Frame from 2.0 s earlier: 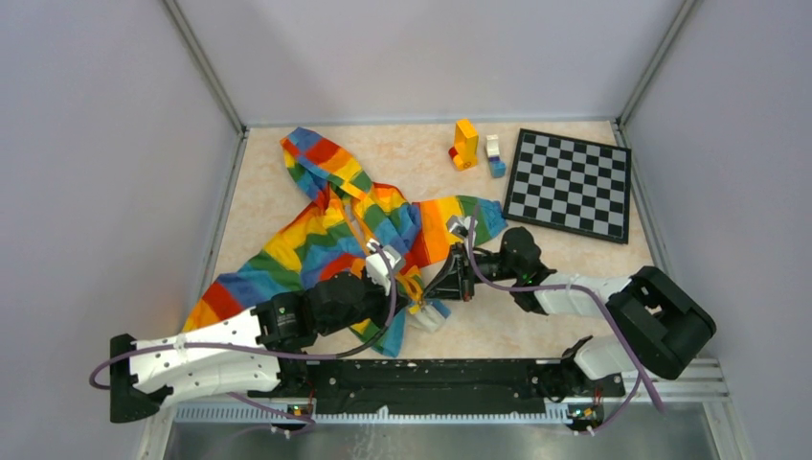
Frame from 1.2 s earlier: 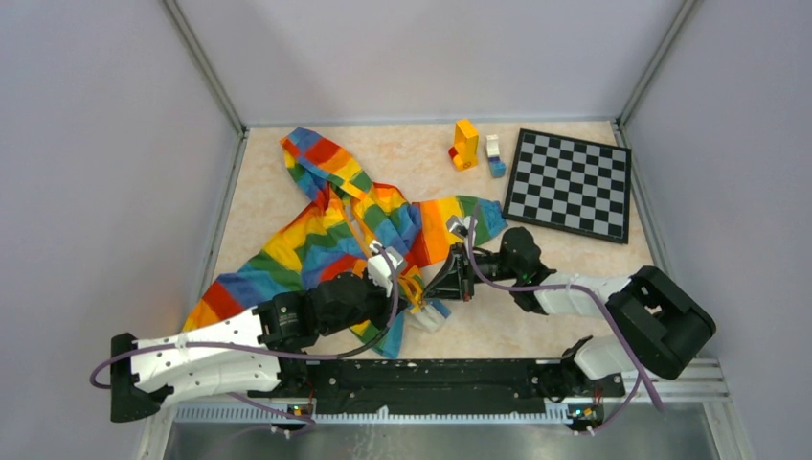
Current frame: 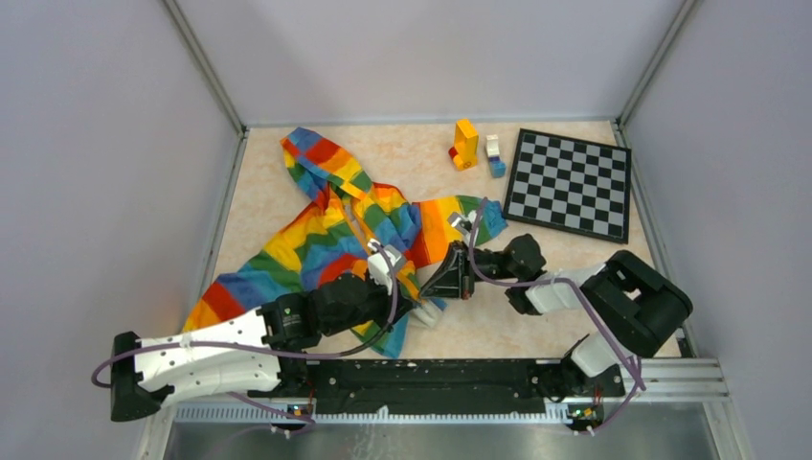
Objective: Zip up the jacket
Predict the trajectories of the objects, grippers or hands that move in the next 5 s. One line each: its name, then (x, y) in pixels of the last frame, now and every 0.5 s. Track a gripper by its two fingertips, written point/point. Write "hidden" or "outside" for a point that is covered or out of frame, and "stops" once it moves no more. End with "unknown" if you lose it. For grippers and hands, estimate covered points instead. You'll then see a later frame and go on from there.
robot's left gripper: (415, 303)/(415, 303) (425, 313)/(425, 313) (421, 308)/(421, 308) (428, 321)/(428, 321) (434, 346)/(434, 346) (420, 322)/(420, 322) (405, 300)/(405, 300) (406, 308)/(406, 308) stops
robot's right gripper: (417, 294)/(417, 294) (418, 297)/(418, 297) (417, 294)/(417, 294) (426, 299)/(426, 299) (441, 308)/(441, 308) (433, 302)/(433, 302) (420, 292)/(420, 292) stops

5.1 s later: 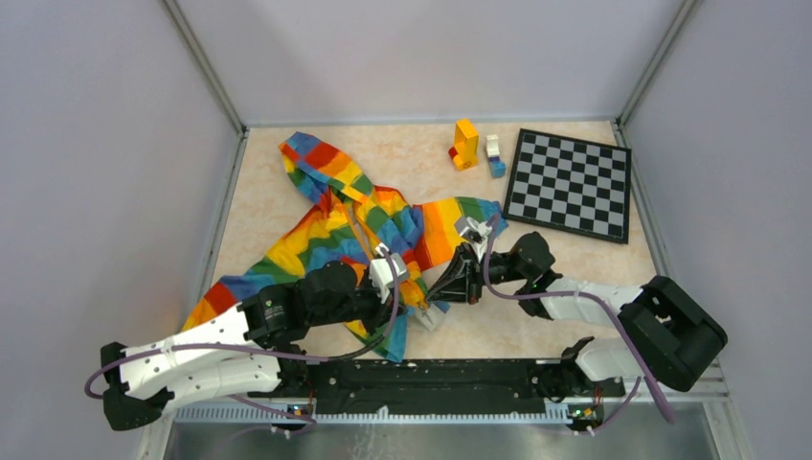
robot's left gripper: (406, 310)/(406, 310) (407, 310)/(407, 310) (408, 312)/(408, 312) (412, 311)/(412, 311) (418, 314)/(418, 314) (415, 313)/(415, 313) (411, 308)/(414, 312) (414, 306)/(416, 309) (420, 313)/(420, 313) (422, 322)/(422, 322) (427, 324)/(427, 324)

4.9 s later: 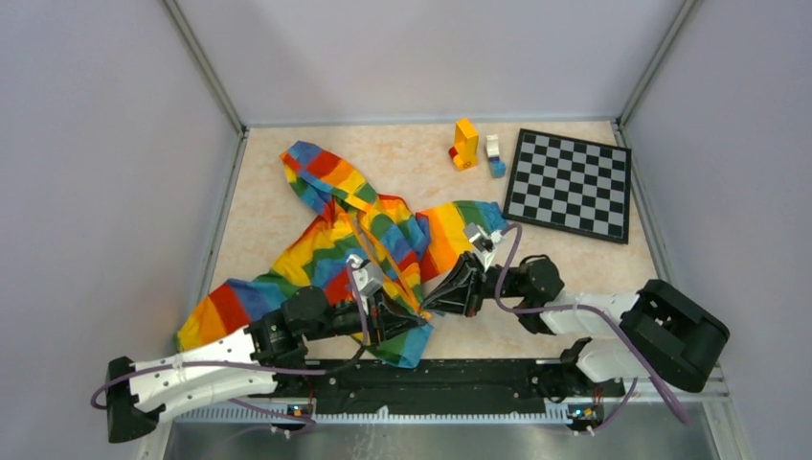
robot's left gripper: (425, 321)/(425, 321) (425, 321)/(425, 321) (420, 322)/(420, 322) (425, 331)/(425, 331) (420, 330)/(421, 331) (411, 319)/(417, 336) (402, 308)/(412, 327) (415, 319)/(418, 326) (425, 331)/(425, 331) (439, 333)/(439, 333) (425, 308)/(436, 330)
robot's right gripper: (419, 304)/(419, 304) (410, 298)/(410, 298) (417, 301)/(417, 301) (414, 312)/(414, 312) (418, 319)/(418, 319) (419, 315)/(419, 315) (420, 316)/(420, 316) (422, 316)/(422, 316) (421, 315)/(421, 315) (426, 318)/(426, 318) (434, 317)/(434, 317)

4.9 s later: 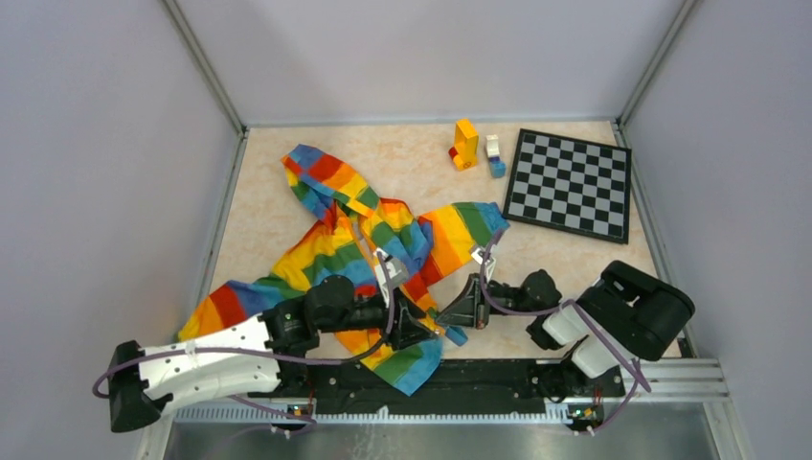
robot's left gripper: (427, 316)/(435, 333) (420, 299)/(441, 315) (419, 307)/(437, 319) (423, 312)/(438, 321) (437, 319)/(438, 320) stops
robot's right gripper: (434, 318)/(434, 318) (435, 313)/(435, 313) (438, 316)/(438, 316) (442, 319)/(442, 319) (442, 319)/(442, 319) (453, 317)/(458, 316) (443, 349)/(445, 348) (439, 344)/(440, 344) (440, 348)/(443, 347) (437, 347)/(438, 347) (447, 339)/(447, 339)

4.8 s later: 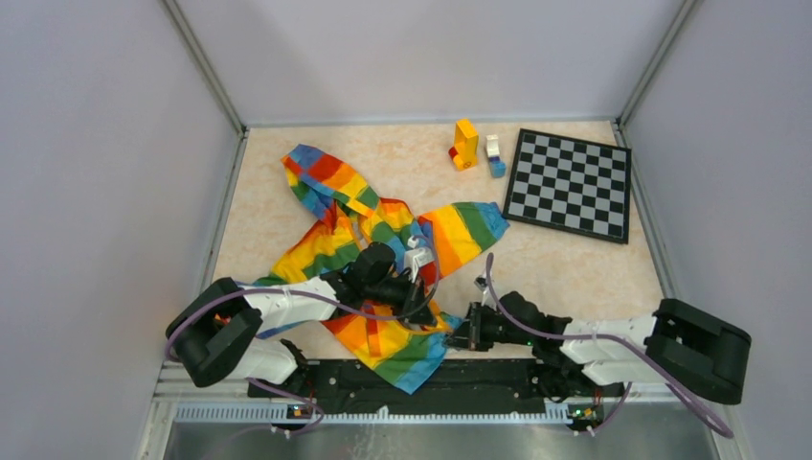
rainbow striped jacket: (349, 266) (350, 264) (350, 264) (350, 264) (350, 264) (350, 264) (350, 264) (351, 265) (353, 267) (353, 267) (348, 235)
robot's left gripper: (436, 322)/(436, 322) (433, 317)/(433, 317) (424, 307)/(438, 315) (446, 329)/(452, 333) (450, 328)/(453, 328) (451, 321)/(457, 322) (449, 319)/(466, 323) (454, 324)/(468, 329) (447, 318)/(461, 322) (422, 318)/(437, 318) (372, 268)/(397, 260)
robot's right gripper: (443, 342)/(443, 342) (452, 339)/(452, 339) (451, 339)/(451, 339) (450, 334)/(450, 334) (452, 333)/(452, 333) (453, 333)/(453, 333) (455, 340)/(455, 340) (462, 340)/(467, 340) (472, 323)/(480, 323) (461, 327)/(466, 326) (410, 306)/(414, 306)

